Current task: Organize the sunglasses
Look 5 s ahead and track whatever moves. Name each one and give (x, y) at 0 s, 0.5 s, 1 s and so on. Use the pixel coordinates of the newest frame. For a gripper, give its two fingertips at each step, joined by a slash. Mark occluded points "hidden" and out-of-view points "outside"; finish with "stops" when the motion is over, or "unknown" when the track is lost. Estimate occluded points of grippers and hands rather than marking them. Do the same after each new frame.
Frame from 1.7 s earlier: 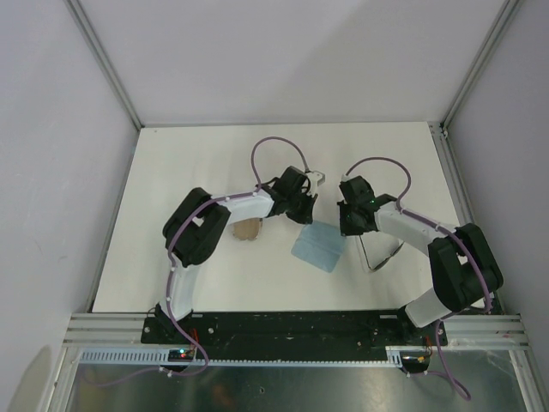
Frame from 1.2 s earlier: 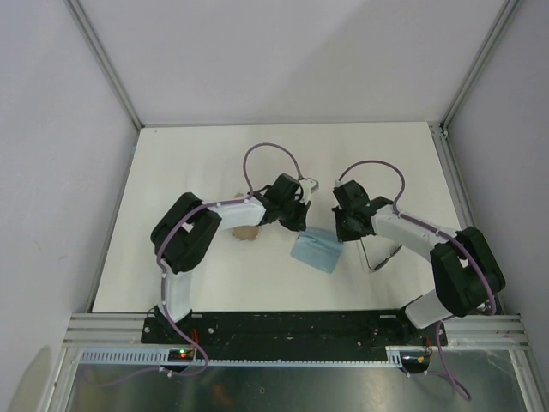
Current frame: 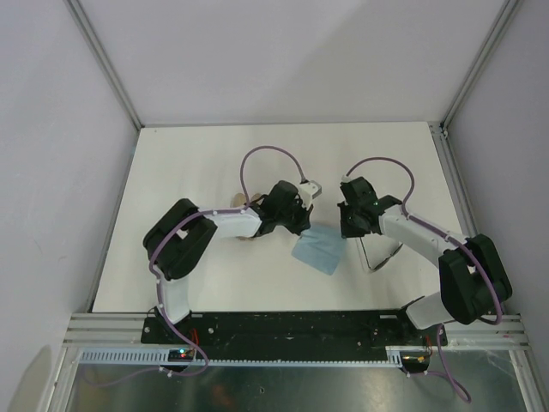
robot's left gripper: (310, 226)/(310, 226) (309, 228)/(309, 228) (310, 230)/(310, 230) (307, 234)/(307, 234) (306, 240)/(306, 240) (305, 243)/(305, 243) (305, 248)/(306, 249) (296, 239)/(298, 243) (302, 229)/(305, 234) (300, 234)/(303, 237) (301, 236)/(303, 239)
robot's right gripper: (344, 235)/(344, 235) (342, 242)/(342, 242) (338, 245)/(338, 245) (337, 251)/(337, 251) (334, 254)/(334, 254) (334, 259)/(334, 259) (321, 267)/(331, 266) (319, 266)/(330, 265) (336, 253)/(345, 253) (337, 254)/(341, 254) (334, 256)/(338, 255)

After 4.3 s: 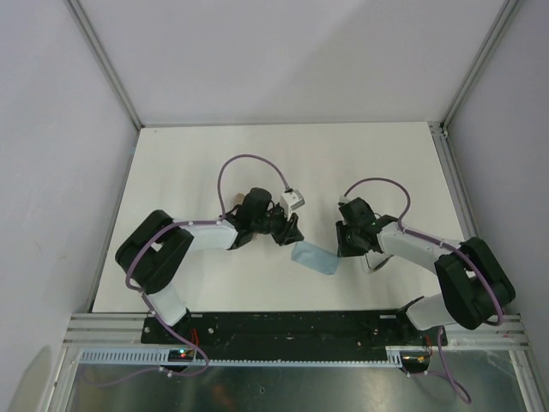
light blue cleaning cloth: (316, 258) (316, 258) (316, 258) (317, 259) (317, 258) (317, 258) (317, 258) (317, 257) (317, 257) (315, 255) (301, 234)
robot's left gripper: (301, 233)/(303, 237) (300, 236)/(302, 239) (303, 236)/(305, 239) (306, 240)/(307, 243) (305, 243)/(305, 244) (304, 241)/(304, 242) (306, 231)/(308, 235) (304, 233)/(308, 239) (304, 238)/(305, 240) (305, 241)/(305, 241) (298, 216)/(298, 216)
robot's right gripper: (339, 255)/(344, 254) (333, 256)/(338, 255) (337, 257)/(337, 257) (340, 257)/(340, 257) (340, 256)/(340, 256) (340, 256)/(340, 256) (339, 255)/(339, 255) (339, 255)/(339, 255) (338, 255)/(338, 255) (338, 255)/(338, 255) (314, 241)/(314, 241)

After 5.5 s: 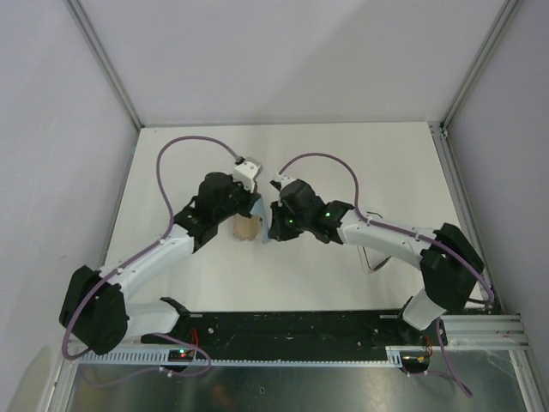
light blue cleaning cloth: (263, 221) (246, 218) (245, 215) (255, 215) (259, 215) (257, 215) (255, 215) (254, 217) (252, 219) stops
robot's left gripper: (259, 194)/(259, 194) (239, 196)/(239, 196) (242, 196)/(242, 196) (256, 193)/(256, 193) (259, 194)/(259, 194) (253, 195)/(253, 195) (241, 205)/(241, 205) (241, 206)/(241, 206) (235, 217)/(235, 217) (230, 219)/(230, 219) (227, 217)/(227, 217)
robot's right gripper: (270, 235)/(270, 235) (245, 233)/(245, 233) (247, 232)/(247, 232) (260, 224)/(260, 224) (270, 224)/(270, 224) (266, 212)/(266, 212) (273, 212)/(273, 212) (270, 209)/(270, 209) (265, 207)/(265, 207) stops

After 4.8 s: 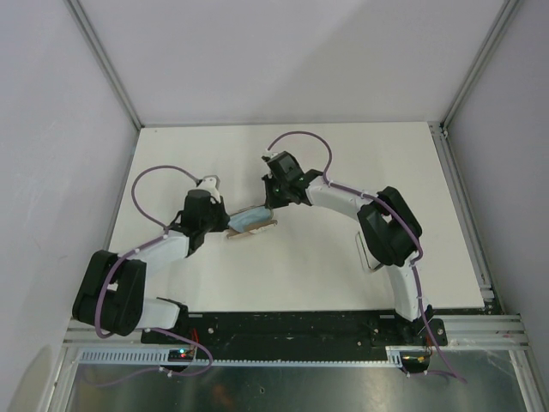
light blue cleaning cloth: (250, 220) (250, 215) (250, 212) (250, 210) (251, 207) (257, 203) (266, 201) stops
patterned glasses case with tan lining: (251, 222) (250, 220) (250, 218) (251, 217) (252, 214) (257, 208) (265, 205) stops
robot's left gripper: (228, 217)/(228, 217) (226, 215)/(226, 215) (228, 208)/(229, 208) (227, 208)/(231, 208) (226, 207)/(234, 206) (216, 188)/(230, 185) (236, 215)/(245, 204) (245, 211)/(252, 191) (253, 212)/(258, 192) (257, 213)/(261, 196) (259, 209)/(263, 196)
robot's right gripper: (267, 206)/(267, 206) (267, 206)/(267, 206) (267, 200)/(267, 200) (265, 199)/(270, 198) (271, 202)/(274, 202) (281, 205)/(282, 205) (288, 210)/(290, 210) stops

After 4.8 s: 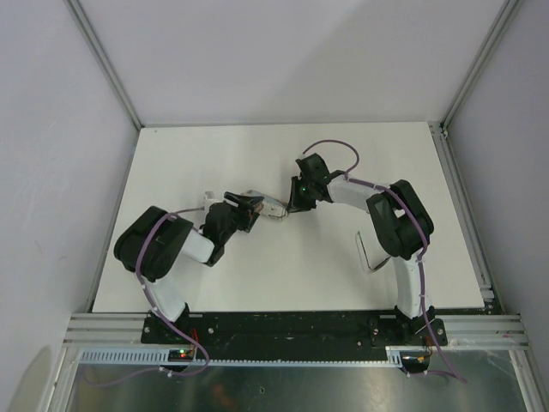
light blue cleaning cloth: (267, 200) (269, 199) (274, 202) (278, 204) (286, 219) (290, 226) stops
patterned glasses case with tan lining: (265, 204) (267, 203) (271, 205) (274, 207) (282, 219) (286, 225) stops
dark thin-framed sunglasses: (383, 247) (383, 247) (383, 247) (383, 247) (383, 247) (383, 247) (383, 246) (372, 241) (360, 240) (353, 240) (353, 240)
robot's left gripper: (259, 211)/(262, 197) (261, 208)/(265, 196) (260, 209)/(265, 198) (264, 209)/(272, 201) (271, 221)/(279, 214) (276, 225)/(285, 219) stops
robot's right gripper: (288, 211)/(290, 211) (291, 210)/(297, 211) (309, 204)/(318, 205) (348, 212)/(375, 215) (351, 240)/(382, 241) (362, 250)/(392, 252) (370, 254)/(395, 260) (374, 253)/(381, 255) (345, 254)/(368, 253) (355, 225)/(381, 239) (358, 203)/(377, 225)

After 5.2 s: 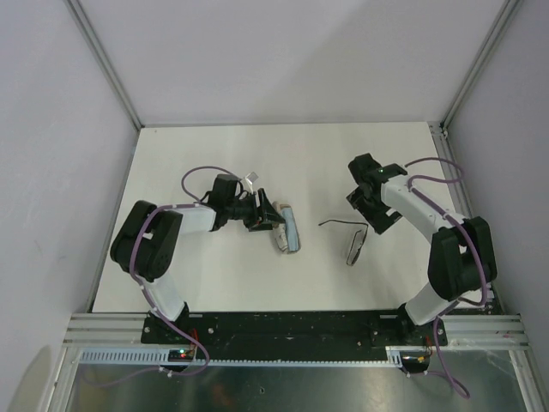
dark thin-framed sunglasses: (353, 240) (353, 240) (349, 240) (346, 237) (340, 233) (328, 233) (317, 232) (313, 233) (309, 236) stops
robot's right gripper: (358, 209)/(377, 230) (359, 219)/(377, 239) (349, 224)/(364, 241) (352, 230)/(357, 236) (343, 225)/(351, 230) (326, 223)/(334, 226) (313, 221)/(319, 222) (307, 222)/(313, 223) (298, 217)/(315, 223) (296, 222)/(311, 229) (314, 231)/(320, 234)

